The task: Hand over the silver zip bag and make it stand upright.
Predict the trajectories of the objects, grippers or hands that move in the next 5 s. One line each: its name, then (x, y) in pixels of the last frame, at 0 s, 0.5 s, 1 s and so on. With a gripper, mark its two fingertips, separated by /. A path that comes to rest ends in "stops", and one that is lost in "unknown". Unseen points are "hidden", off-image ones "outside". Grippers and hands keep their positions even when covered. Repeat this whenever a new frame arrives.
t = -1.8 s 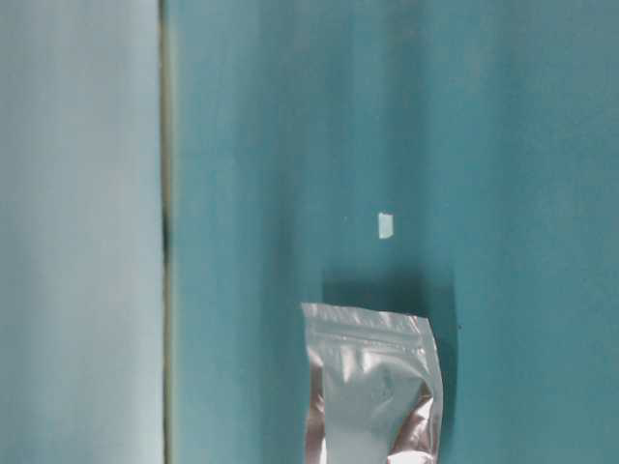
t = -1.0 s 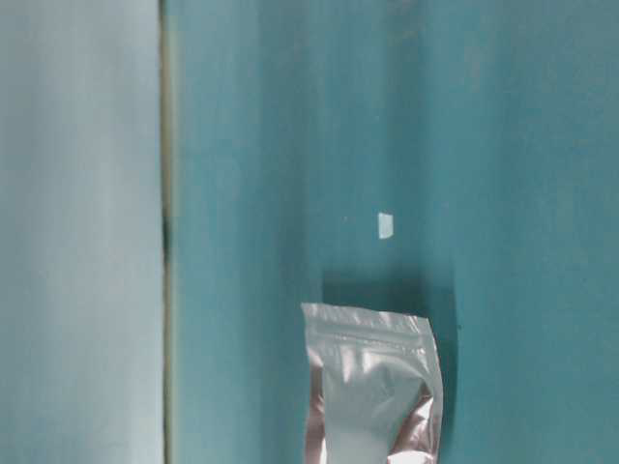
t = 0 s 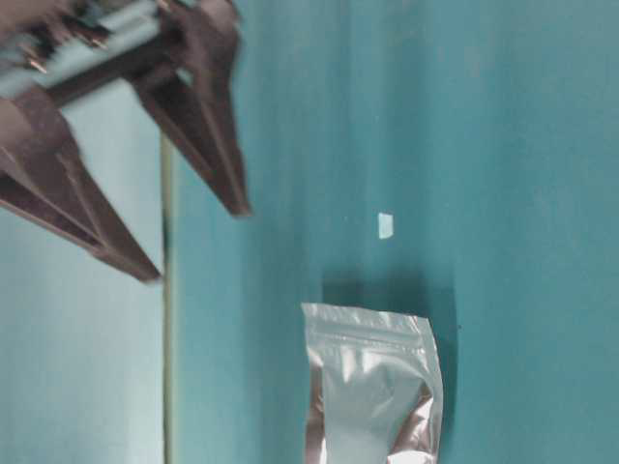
silver zip bag: (371, 447) (371, 447) (371, 447) (371, 447) (371, 447) (369, 451) (351, 456) (293, 433) (229, 326) (180, 246) (186, 220)
left gripper: (244, 213)/(155, 278) (295, 255)/(219, 322) (347, 298)/(283, 366) (378, 328)/(324, 398) (376, 339)/(328, 411) (370, 365)/(347, 401) (334, 379)/(328, 387) (239, 388)/(234, 398) (118, 322)/(116, 329) (58, 254)/(57, 259) (93, 230)/(92, 234)

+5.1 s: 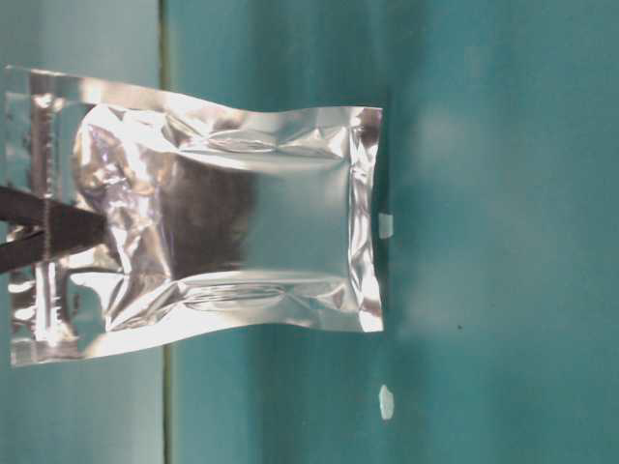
silver zip bag: (192, 218) (198, 224) (202, 226) (206, 223) (212, 219) (216, 218) stops
left gripper: (106, 227)/(105, 231) (120, 235)/(119, 239) (127, 237)/(126, 241) (135, 233)/(134, 237) (146, 227)/(145, 231) (153, 227)/(152, 231) (156, 229)/(155, 233) (158, 229)/(157, 233) (159, 227)/(158, 231) (160, 226)/(159, 229) (161, 222)/(160, 226)
right gripper: outside outside outside outside (251, 443)/(232, 462) (269, 387)/(245, 408) (298, 291)/(266, 311) (316, 257)/(281, 276) (330, 239)/(295, 259) (343, 221)/(309, 241) (338, 216)/(322, 229)

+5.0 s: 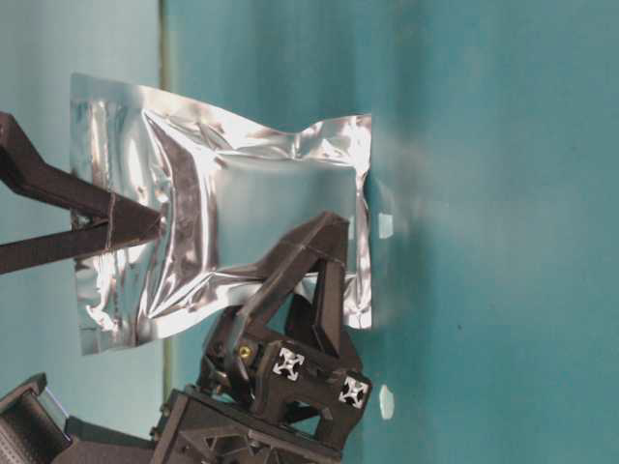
left gripper: (161, 222)/(160, 226) (160, 229)/(159, 233) (160, 228)/(193, 229) (75, 188)/(103, 183) outside outside outside outside outside outside outside
right gripper: (338, 216)/(322, 229) (338, 217)/(331, 225) (336, 220)/(331, 226) (336, 221)/(331, 227) (337, 221)/(332, 227) (338, 221)/(333, 227) (338, 221)/(334, 227) (340, 221)/(335, 227) stops

